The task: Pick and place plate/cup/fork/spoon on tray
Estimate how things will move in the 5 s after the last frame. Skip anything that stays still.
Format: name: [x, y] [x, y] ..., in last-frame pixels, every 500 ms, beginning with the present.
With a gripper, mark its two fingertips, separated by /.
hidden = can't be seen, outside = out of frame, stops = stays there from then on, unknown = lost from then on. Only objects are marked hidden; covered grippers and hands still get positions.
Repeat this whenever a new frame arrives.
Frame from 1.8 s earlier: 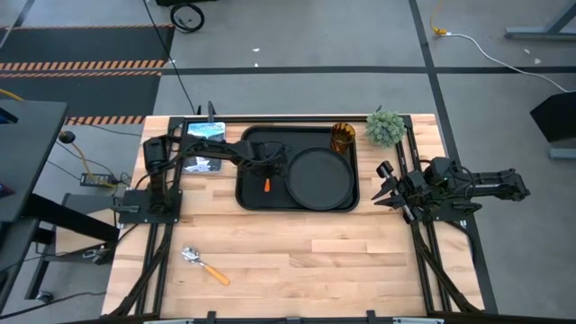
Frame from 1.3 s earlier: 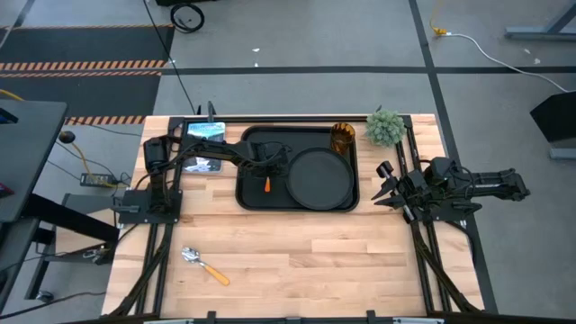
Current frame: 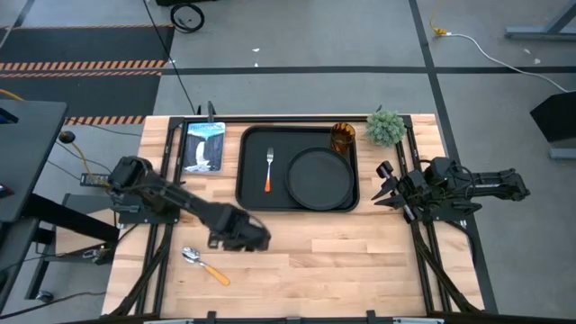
robot's left gripper: [243, 249]/[250, 249] [222, 262]/[229, 261] [210, 272]/[222, 270] [210, 273]/[221, 271] [206, 279]/[217, 278] [196, 290]/[208, 290] [199, 288]/[210, 288] [197, 278]/[205, 278] [199, 277]/[206, 277] [204, 277]/[206, 277] [217, 263]/[219, 263]

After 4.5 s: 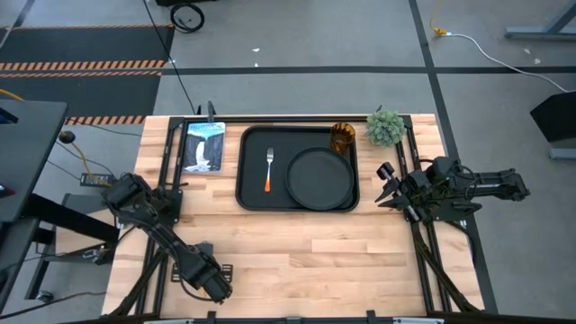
spoon with yellow handle: hidden hidden hidden hidden hidden hidden hidden hidden [235, 211] [248, 175] [253, 166]
robot's left gripper: [204, 277]/[206, 277] [217, 263]/[219, 263] [223, 248]/[225, 248] [232, 223]/[233, 223] [230, 234]/[237, 234] [228, 234]/[240, 232] [232, 237]/[237, 237] [227, 239]/[230, 239] [234, 211]/[237, 211] [248, 178]/[251, 179] [253, 168]/[256, 168]

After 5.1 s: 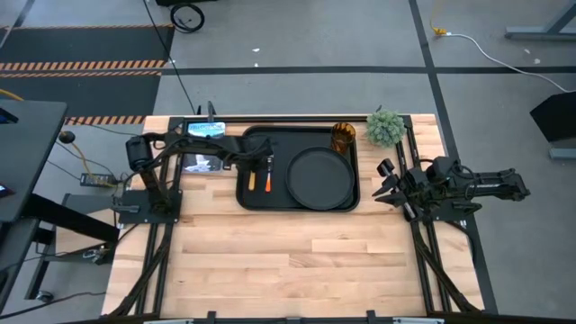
robot's left gripper: [254, 168]/[257, 168] [253, 169]/[260, 170] [267, 157]/[273, 162] [283, 163]/[287, 170] [270, 180]/[271, 189] [251, 188]/[252, 197] [236, 183]/[236, 192] [228, 190]/[226, 199] [223, 185]/[222, 194] stops
robot's right gripper: [374, 199]/[372, 195] [375, 199]/[373, 195] [366, 184]/[365, 180] [361, 179]/[360, 175] [361, 176]/[361, 172] [359, 172]/[359, 169] [358, 172]/[358, 169] [359, 167]/[360, 164] stops

